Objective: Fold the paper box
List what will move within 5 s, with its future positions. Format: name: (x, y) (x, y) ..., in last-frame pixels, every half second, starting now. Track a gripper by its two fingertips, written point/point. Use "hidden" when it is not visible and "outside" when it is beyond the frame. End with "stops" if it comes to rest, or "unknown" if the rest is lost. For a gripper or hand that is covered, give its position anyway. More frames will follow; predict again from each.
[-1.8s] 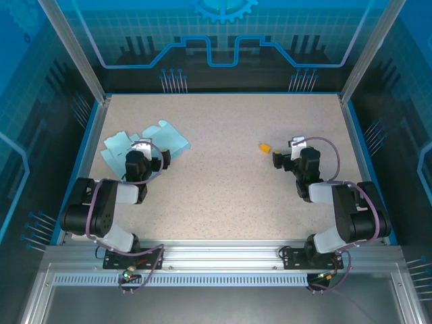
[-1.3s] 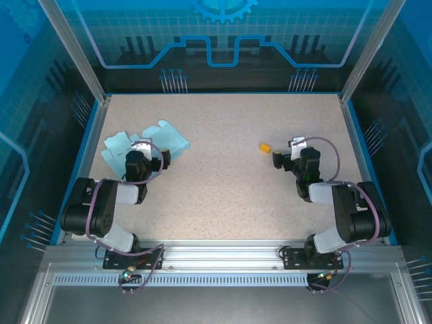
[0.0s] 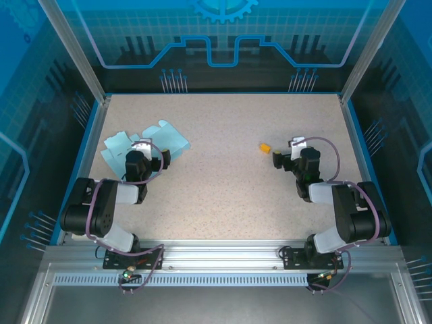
light blue paper box blank: (145, 152) (145, 152) (145, 152) (145, 152) (160, 150) (176, 148) (192, 146) (202, 146) (204, 146) (209, 145) (215, 142)
robot's left gripper: (142, 150)/(164, 150) (142, 150)/(164, 150) (138, 150)/(161, 148) (148, 148)/(167, 140) (144, 172)/(164, 161) (170, 174)/(186, 164) (209, 164)/(225, 157) (178, 148)/(195, 139) (165, 156)/(181, 145) (178, 159)/(193, 151) (195, 169)/(208, 162)
robot's right gripper: (278, 152)/(300, 148) (278, 152)/(300, 148) (282, 149)/(305, 146) (272, 139)/(296, 137) (250, 162)/(273, 156) (253, 167)/(276, 163) (252, 169)/(275, 166) (254, 168)/(274, 162) (258, 166)/(277, 161) (261, 164)/(280, 160) (262, 164)/(280, 160)

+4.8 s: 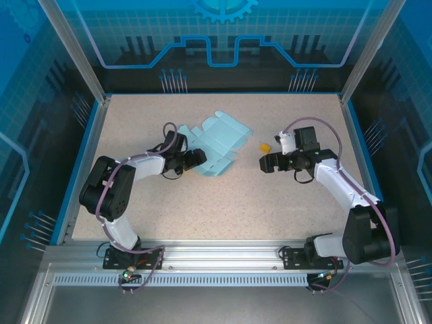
light blue paper box blank: (213, 144) (218, 140) (218, 140) (216, 138) (207, 131) (200, 147) (197, 161) (197, 160) (199, 153) (199, 149) (203, 148)
robot's left gripper: (189, 167)/(203, 160) (210, 172)/(222, 166) (202, 169)/(217, 165) (189, 156)/(205, 153) (181, 112)/(200, 121) (198, 116)/(208, 143) (192, 123)/(194, 149) (193, 131)/(193, 145) (192, 136)/(192, 140) (189, 140)/(189, 140) (184, 143)/(184, 144)
robot's right gripper: (262, 163)/(281, 160) (251, 169)/(268, 167) (237, 157)/(250, 160) (240, 155)/(241, 156) (242, 133)/(242, 133) (237, 138)/(237, 137) (234, 149)/(234, 148) (234, 148)/(235, 148) (235, 147)/(235, 147) (236, 142)/(241, 132) (260, 119)/(277, 105)

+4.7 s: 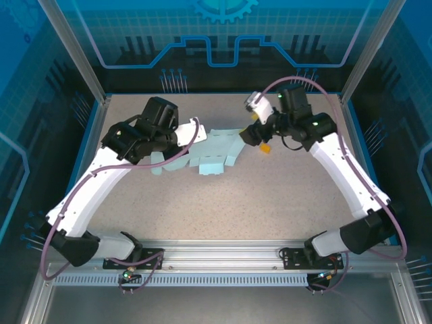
light blue paper box blank: (199, 148) (206, 147) (213, 146) (217, 145) (218, 146) (218, 146) (216, 155) (213, 157) (211, 157) (212, 160) (213, 160)
robot's left gripper: (187, 139)/(187, 140) (184, 143)/(184, 143) (185, 145)/(185, 145) (185, 145)/(185, 145) (186, 147)/(186, 148) (182, 139)/(193, 153) (184, 128)/(197, 149) (196, 135)/(199, 142) (199, 136)/(199, 137) (198, 136)/(199, 136) (201, 133)/(201, 133)
robot's right gripper: (241, 133)/(252, 119) (254, 128)/(268, 113) (251, 134)/(256, 119) (253, 129)/(254, 124) (254, 127)/(254, 127) (252, 131)/(252, 131) (248, 137)/(248, 136) (247, 137)/(247, 137) (246, 133)/(246, 132) (239, 131)/(239, 131) (239, 129)/(239, 128)

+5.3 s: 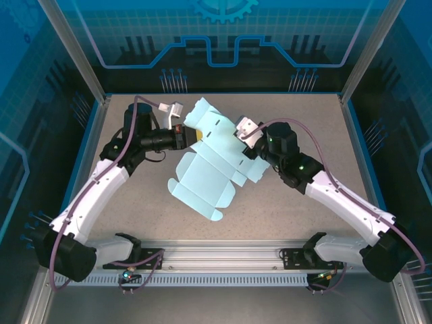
light blue paper box blank: (215, 159) (214, 160) (215, 162) (219, 168) (223, 175) (223, 176) (223, 175) (222, 175) stops
robot's left gripper: (201, 134)/(201, 134) (201, 136)/(201, 136) (191, 131)/(199, 132) (182, 148)/(192, 148) (211, 175)/(220, 176) (219, 180)/(226, 181) (221, 180)/(227, 181) stops
robot's right gripper: (239, 130)/(240, 130) (243, 132)/(243, 132) (240, 142)/(240, 141) (242, 150)/(242, 150) (245, 151)/(246, 151) (245, 155)/(245, 155) (245, 154)/(245, 154) (240, 153)/(240, 153) (234, 155)/(234, 155) stops

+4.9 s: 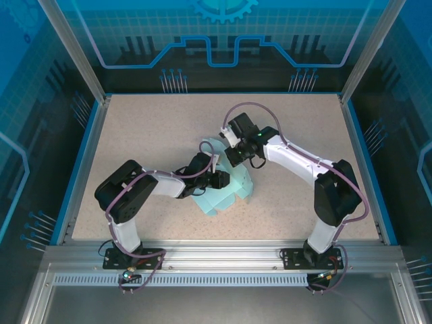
robot's left gripper: (223, 178)/(229, 178) (223, 177)/(229, 178) (214, 170)/(223, 170) (186, 159)/(197, 157) (179, 162)/(190, 159) (175, 161)/(187, 158) (182, 149)/(194, 147) (196, 139)/(205, 135) (202, 141)/(210, 136) (203, 142)/(211, 138) (204, 145)/(212, 139)
robot's right gripper: (231, 156)/(231, 156) (231, 156)/(231, 156) (234, 152)/(234, 152) (235, 145)/(235, 145) (233, 145)/(233, 145) (230, 147)/(230, 147) (228, 149)/(228, 149) stops

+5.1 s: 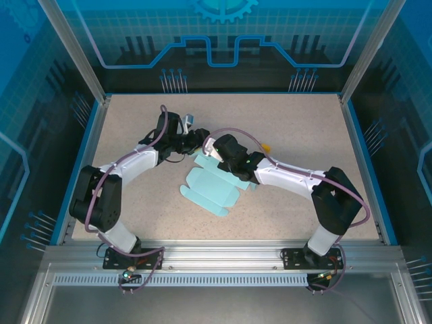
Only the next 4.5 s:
robot's left gripper: (204, 145)/(213, 139) (207, 145)/(213, 139) (207, 144)/(213, 138) (204, 145)/(210, 139) (203, 146)/(209, 141) (203, 147)/(209, 142) (206, 147)/(211, 141) (198, 147)/(206, 140) (195, 164)/(205, 164) (192, 164)/(204, 166)

